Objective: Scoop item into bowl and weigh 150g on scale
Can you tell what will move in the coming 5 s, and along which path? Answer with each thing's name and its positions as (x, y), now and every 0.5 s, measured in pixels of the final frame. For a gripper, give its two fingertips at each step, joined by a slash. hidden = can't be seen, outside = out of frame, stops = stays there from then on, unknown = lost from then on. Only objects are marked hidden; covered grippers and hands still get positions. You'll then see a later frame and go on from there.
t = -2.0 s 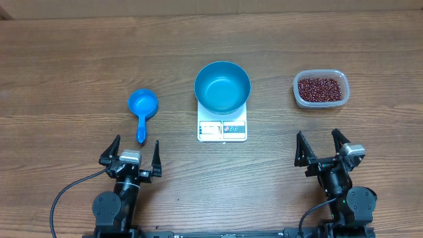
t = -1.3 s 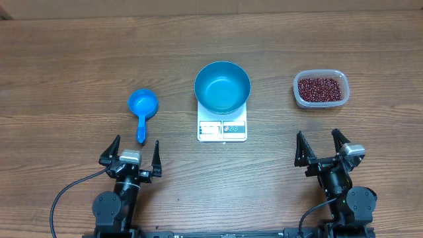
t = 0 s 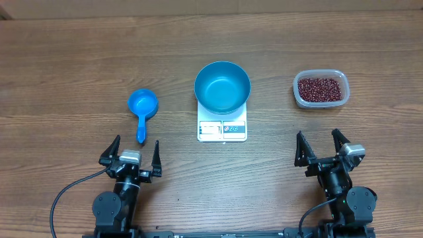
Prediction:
robot's left gripper: (121, 137)/(157, 142) (121, 137)/(157, 142) (121, 137)/(157, 142) (121, 137)/(157, 142) (121, 137)/(157, 142) (121, 137)/(157, 142) (121, 137)/(157, 142) (121, 137)/(157, 142) (120, 136)/(157, 141) (100, 130)/(144, 135) (96, 102)/(139, 108)

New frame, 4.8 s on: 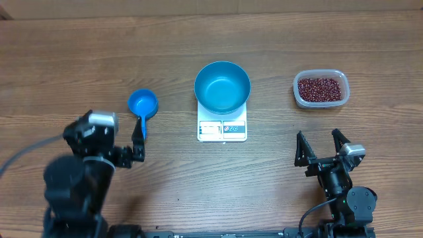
robot's left gripper: (94, 113)/(139, 118) (102, 94)/(143, 100) (105, 109)/(139, 110) (112, 105)/(143, 105) (113, 95)/(143, 96) (113, 93)/(143, 95) (120, 108)/(148, 110) (120, 106)/(148, 108) (122, 105)/(146, 107) (130, 106)/(138, 106) (134, 104)/(134, 104)

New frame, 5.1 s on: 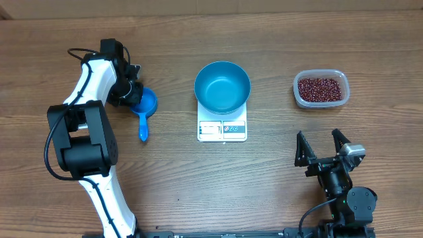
blue measuring scoop: (143, 109) (142, 114) (136, 85) (139, 69) (147, 61) (164, 60) (185, 63) (207, 66) (211, 66) (212, 62) (221, 65)
robot's left gripper: (134, 105)/(134, 105) (134, 109)/(134, 109) (124, 81)/(124, 81) (131, 68)/(131, 68) (142, 66)/(142, 66) (162, 73)/(162, 73) (192, 79)/(192, 79) (193, 76)/(193, 76) (193, 76)/(193, 76) (194, 75)/(194, 75) (204, 78)/(205, 78)
robot's right gripper: (300, 134)/(333, 130) (300, 134)/(333, 130) (300, 134)/(333, 130) (300, 134)/(333, 130) (300, 134)/(333, 130) (300, 134)/(333, 130) (306, 132)/(335, 130) (317, 122)/(346, 128) (276, 84)/(291, 89) (267, 69)/(274, 84) (250, 73)/(259, 87)

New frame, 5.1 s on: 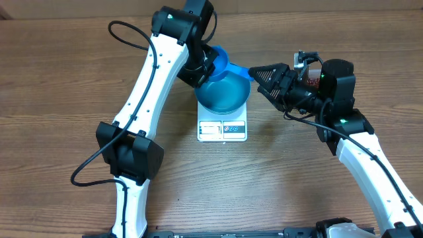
blue measuring scoop: (223, 66) (239, 74) (240, 74) (241, 74) (241, 74) (241, 74) (241, 73) (254, 72) (316, 69) hidden hidden
robot's left gripper: (207, 79)/(207, 79) (222, 86)/(223, 86) (225, 87)/(226, 87) (226, 86)/(227, 86) (215, 99)/(238, 73) (202, 86)/(227, 58) (156, 67)/(195, 60) (148, 64)/(188, 66) stops
robot's right gripper: (250, 73)/(259, 86) (252, 75)/(259, 84) (256, 78)/(257, 80) (257, 79)/(257, 79) (256, 79)/(256, 79) (256, 79)/(256, 79) (257, 79)/(257, 79) (268, 75)/(268, 75) (326, 73)/(326, 73) (343, 76)/(343, 76) (334, 78)/(334, 78)

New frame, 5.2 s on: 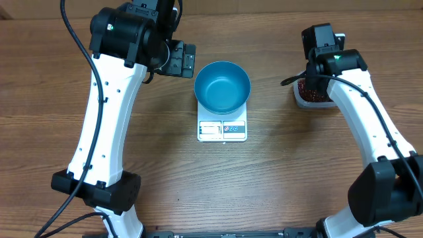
blue measuring scoop: hidden hidden hidden hidden (319, 89) (319, 88) (321, 88) (323, 88) (324, 88) (326, 88) (328, 88)
robot's right gripper: (332, 79)/(332, 79) (327, 82)/(327, 82) (325, 85)/(325, 85) (323, 86)/(323, 86) (314, 90)/(314, 90) (311, 92)/(311, 92) (313, 94)/(313, 94) (313, 94)/(313, 94) (314, 95)/(314, 95) (319, 96)/(319, 96) (321, 96)/(321, 96)

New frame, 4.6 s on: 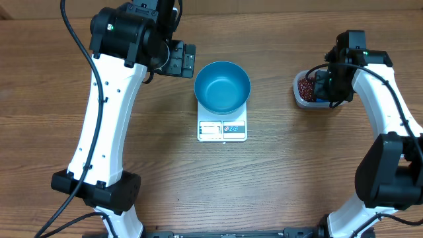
blue measuring scoop: (327, 88) (328, 88) (330, 87) (329, 88) (328, 88) (327, 88) (326, 88) (326, 88) (328, 87) (332, 87) (335, 87)
robot's right gripper: (319, 96)/(319, 96) (323, 96)/(323, 96) (328, 96)/(328, 96) (324, 95)/(324, 95) (324, 95)/(324, 95) (321, 95)/(321, 95) (321, 95)/(321, 95) (321, 95)/(321, 95) (326, 93)/(326, 93) (332, 94)/(332, 94) (343, 92)/(343, 92)

